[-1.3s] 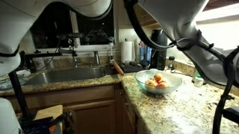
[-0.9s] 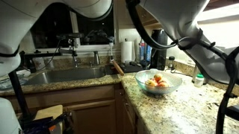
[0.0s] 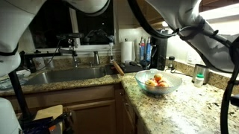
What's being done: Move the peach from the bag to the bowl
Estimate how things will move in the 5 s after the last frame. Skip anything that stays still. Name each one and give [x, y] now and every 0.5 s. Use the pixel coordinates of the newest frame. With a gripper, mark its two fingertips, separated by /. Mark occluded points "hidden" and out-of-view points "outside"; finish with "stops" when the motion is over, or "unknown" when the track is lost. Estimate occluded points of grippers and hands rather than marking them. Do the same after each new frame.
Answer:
red and yellow peach: hidden hidden hidden hidden [215, 117] [186, 97] [173, 85] [168, 76] [169, 72] stops
gripper: outside outside outside outside/[238, 128] [235, 124]/[207, 110] [198, 99]/[179, 92] [183, 85]/[167, 81] [174, 77]/[161, 74] [178, 72]/[165, 70] [177, 73]/[165, 71] [176, 73]/[163, 70]

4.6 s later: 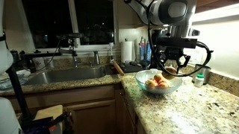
red and yellow peach: [169, 73] [168, 72] [167, 72] [166, 72] [167, 72] [167, 72] [167, 73] [166, 78] [164, 81] [160, 79] [157, 78]
gripper: [177, 73]/[164, 71] [175, 73]/[163, 70] [174, 73]/[162, 70] [173, 73]/[162, 70] [174, 73]/[162, 70] [175, 72]/[163, 69] [175, 72]/[163, 69] [175, 72]/[163, 69] [178, 71]/[162, 67] stops

